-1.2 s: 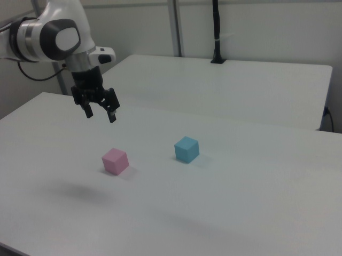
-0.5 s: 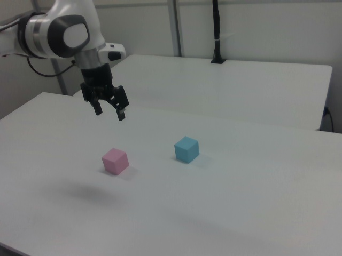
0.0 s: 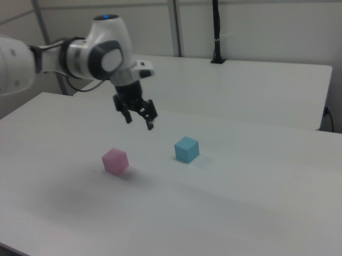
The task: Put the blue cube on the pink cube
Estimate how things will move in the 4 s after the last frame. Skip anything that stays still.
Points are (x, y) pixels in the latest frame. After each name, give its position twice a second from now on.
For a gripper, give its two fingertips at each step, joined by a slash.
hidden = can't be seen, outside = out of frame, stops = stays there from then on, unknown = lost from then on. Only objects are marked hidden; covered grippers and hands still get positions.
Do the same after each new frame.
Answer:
blue cube: (186, 149) (186, 149) (181, 143) (173, 132) (132, 133) (120, 141) (113, 146) stops
gripper: (149, 128)/(130, 123) (185, 140)/(166, 135) (192, 151)/(175, 147) (180, 137)/(168, 134) (137, 137)/(125, 135) (122, 146)/(111, 142) (120, 149)/(104, 143) (119, 138)/(102, 133) (117, 120)/(98, 115)

